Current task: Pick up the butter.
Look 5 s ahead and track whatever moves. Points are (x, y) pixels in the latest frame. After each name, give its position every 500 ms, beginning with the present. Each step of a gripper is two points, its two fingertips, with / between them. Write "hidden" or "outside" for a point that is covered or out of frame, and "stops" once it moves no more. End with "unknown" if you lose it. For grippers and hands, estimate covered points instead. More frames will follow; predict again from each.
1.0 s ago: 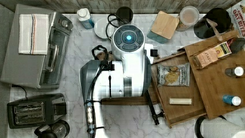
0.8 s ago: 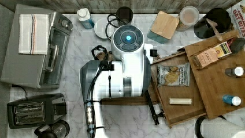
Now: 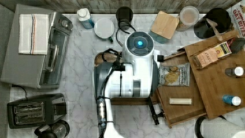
gripper: (132, 68)/(130, 65) (156, 70)/(154, 66) (177, 88)/(175, 72) (182, 96)/(181, 78) (183, 97)/(182, 80) (185, 104)/(186, 88) (183, 111)/(183, 95) (181, 107)/(181, 96) (181, 105)/(181, 101) (176, 107)/(176, 103) (180, 95)/(180, 91)

